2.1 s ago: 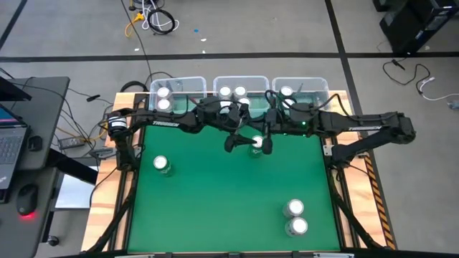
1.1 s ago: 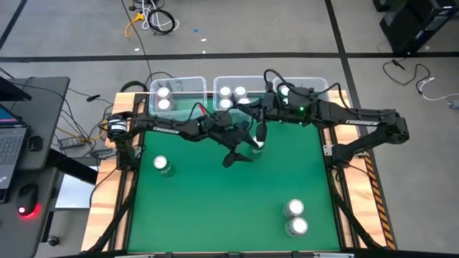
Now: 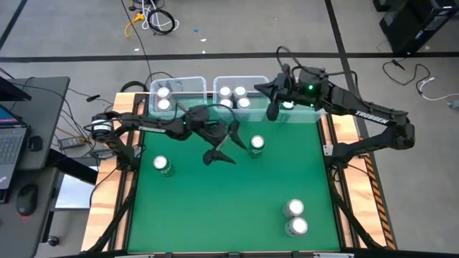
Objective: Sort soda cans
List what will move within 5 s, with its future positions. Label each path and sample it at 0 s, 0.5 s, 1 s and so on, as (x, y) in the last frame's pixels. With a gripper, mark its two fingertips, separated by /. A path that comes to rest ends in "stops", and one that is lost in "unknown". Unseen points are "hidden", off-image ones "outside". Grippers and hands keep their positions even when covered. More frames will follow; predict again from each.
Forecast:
green soda can: (256, 146) (256, 146) (256, 146) (256, 146) (256, 146) (256, 146) (256, 146) (256, 146) (255, 146) (256, 138) (276, 104)
robot's left gripper: (246, 148)/(236, 162) (239, 137)/(228, 150) (240, 139)/(229, 151) (241, 134)/(232, 146) (240, 124)/(236, 136) (241, 121)/(238, 132) stops
robot's right gripper: (254, 88)/(254, 88) (235, 118)/(235, 118) (225, 121)/(225, 121) (235, 122)/(235, 122) (250, 132)/(250, 132) (255, 136)/(256, 133) (254, 146)/(259, 134) (253, 148)/(260, 134) (248, 150)/(255, 137) (247, 142)/(255, 132) (267, 102)/(278, 95)

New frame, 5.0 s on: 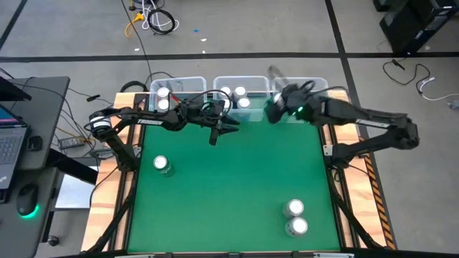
green soda can: (276, 104) (305, 90) (303, 92) hidden hidden hidden hidden hidden hidden (297, 96) (297, 96)
robot's right gripper: (267, 102)/(278, 95) (297, 83)/(310, 82) (299, 83)/(312, 84) (294, 83)/(306, 83) (293, 88)/(305, 89) (291, 88)/(306, 88) (292, 82)/(306, 81) (299, 94)/(302, 93) (301, 105)/(301, 105) (298, 99)/(298, 99) (304, 101)/(304, 101)

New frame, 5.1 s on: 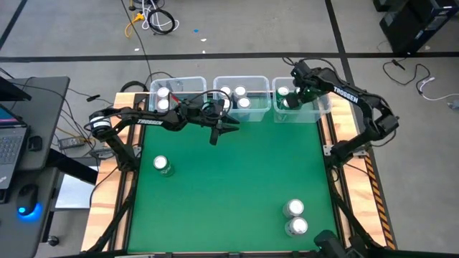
robot's left gripper: (240, 122)/(239, 128) (240, 123)/(239, 128) (241, 117)/(241, 117) (240, 114)/(240, 114) (242, 113)/(242, 113) (243, 121)/(243, 121) (244, 124)/(244, 125) (244, 133)/(244, 134) (243, 141)/(243, 141) (243, 138)/(243, 139) (244, 144)/(244, 144)
robot's right gripper: (304, 100)/(304, 100) (299, 97)/(299, 97) (291, 89)/(291, 89) (251, 103)/(251, 103) (227, 128)/(227, 128) (229, 118)/(229, 118) (227, 113)/(227, 113) (225, 105)/(225, 105) (224, 96)/(224, 96) (225, 109)/(225, 109) (228, 103)/(228, 103)

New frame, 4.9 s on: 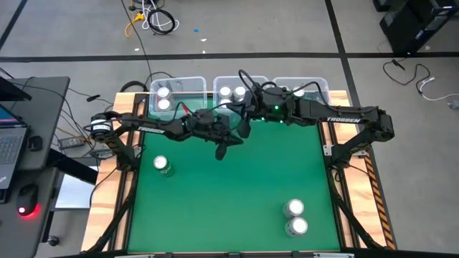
green soda can: (163, 166) (163, 166) (163, 166) (163, 166) (163, 166) (163, 166) (163, 166) (163, 166) (185, 160) (212, 151) (235, 144)
robot's left gripper: (243, 142)/(243, 142) (244, 149)/(244, 149) (226, 138)/(226, 138) (192, 146)/(192, 146) (164, 152)/(164, 152) (160, 157)/(164, 162) (152, 156)/(162, 169) (157, 158)/(166, 173) (173, 159)/(178, 170) (206, 142)/(210, 153) (238, 138)/(240, 150)
robot's right gripper: (227, 106)/(227, 106) (228, 98)/(228, 98) (240, 102)/(240, 102) (227, 123)/(227, 123) (221, 133)/(221, 133) (221, 132)/(221, 132) (222, 133)/(222, 133) (222, 134)/(222, 134) (222, 133)/(222, 133) (238, 122)/(238, 122) (261, 113)/(261, 113)

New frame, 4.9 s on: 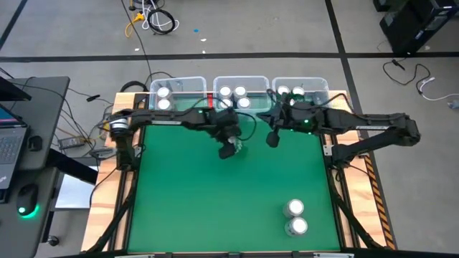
green soda can: (234, 145) (240, 143) (244, 143) (243, 145) stops
robot's left gripper: (234, 137)/(236, 149) (247, 137)/(247, 149) (238, 137)/(237, 149) (242, 137)/(241, 152) (256, 136)/(254, 148) (265, 138)/(265, 142) (278, 129)/(278, 131) (284, 118)/(283, 120) (260, 118)/(260, 118) (215, 126)/(215, 126) (204, 128)/(204, 128)
robot's right gripper: (256, 115)/(256, 115) (273, 111)/(273, 111) (273, 111)/(273, 111) (273, 111)/(273, 111) (273, 111)/(273, 111) (278, 104)/(278, 104) (276, 112)/(276, 112) (285, 114)/(285, 114) (274, 125)/(274, 125) (251, 138)/(251, 135) (238, 145)/(243, 132)

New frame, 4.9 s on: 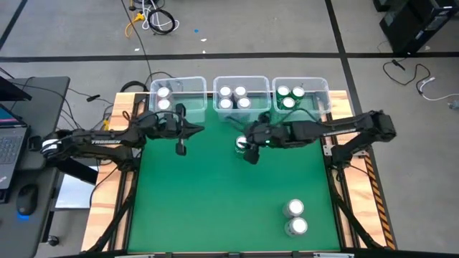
green soda can: (242, 147) (242, 147) (243, 145) (247, 141) (268, 127) (288, 114) (304, 103) (301, 106) stops
robot's right gripper: (239, 142)/(244, 131) (236, 150)/(241, 135) (238, 150)/(243, 137) (241, 142)/(246, 131) (278, 103)/(288, 95) (300, 85)/(312, 80) (300, 98)/(311, 95) (295, 102)/(306, 100) (292, 103)/(303, 101) (289, 105)/(302, 100) (280, 111)/(291, 102)

